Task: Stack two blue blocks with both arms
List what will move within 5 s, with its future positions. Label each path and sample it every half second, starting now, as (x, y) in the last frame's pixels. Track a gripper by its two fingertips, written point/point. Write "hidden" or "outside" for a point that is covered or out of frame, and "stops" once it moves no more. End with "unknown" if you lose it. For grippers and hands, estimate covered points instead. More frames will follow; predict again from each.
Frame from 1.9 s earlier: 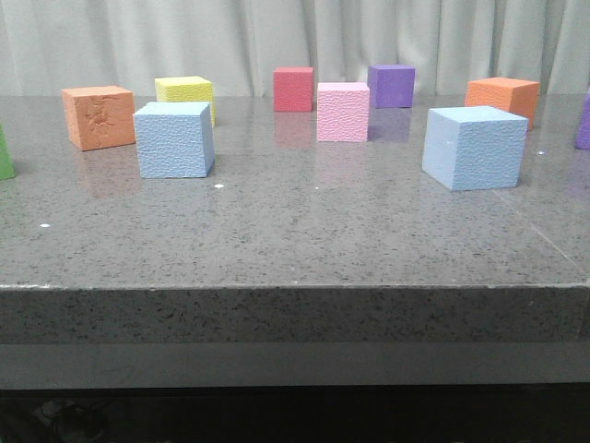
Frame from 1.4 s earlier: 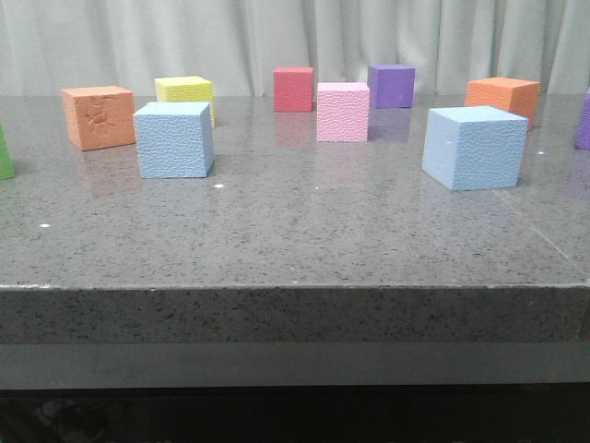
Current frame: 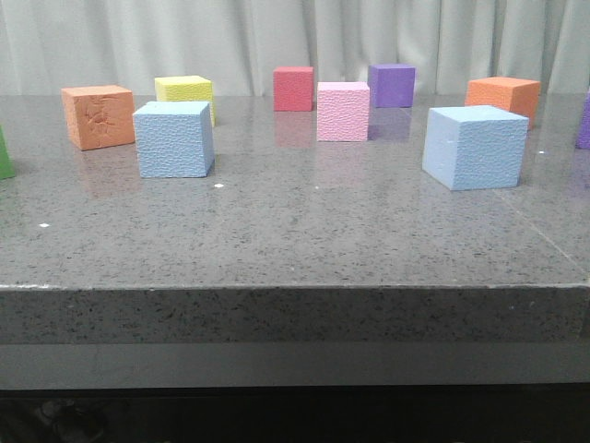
light blue foam block: (475, 148) (475, 148) (475, 148) (475, 148) (475, 148) (440, 121) (398, 89) (353, 113) (318, 137) (318, 149) (318, 149)
robot's right gripper: outside outside outside (494, 23)/(573, 28) (433, 109)/(499, 110) (436, 147)/(494, 148) (374, 97)/(414, 90) (308, 137)/(318, 122) (304, 148)/(304, 128) (296, 139)/(302, 118) outside

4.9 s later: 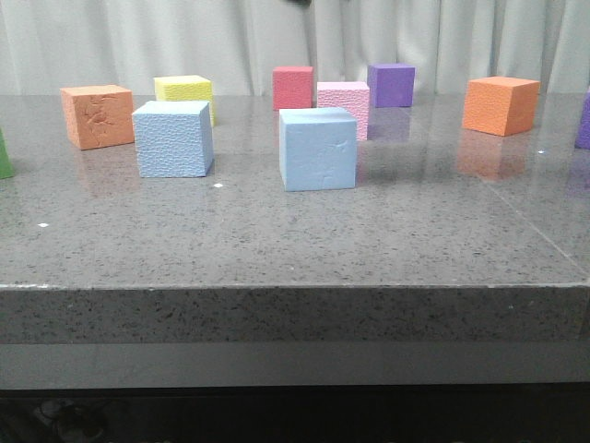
light blue foam block: (173, 139) (173, 139) (173, 139) (173, 139) (173, 139) (173, 139) (172, 128) (214, 66) (275, 38) (304, 59) (309, 79)
robot's left gripper: outside outside outside outside (123, 55)/(194, 50) (142, 123)/(210, 122) (158, 143)/(203, 142) (191, 53)/(226, 58) (276, 16)/(288, 27) (310, 63)/(319, 76) (310, 66)/(318, 82)

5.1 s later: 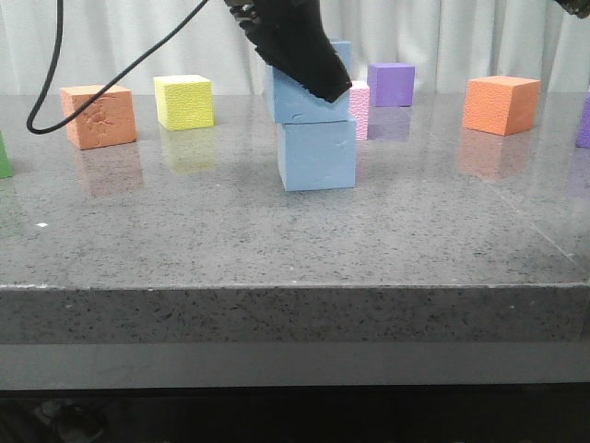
robot's left gripper: (310, 65)/(319, 82) (309, 19)/(327, 32) outside outside outside outside outside outside outside outside outside

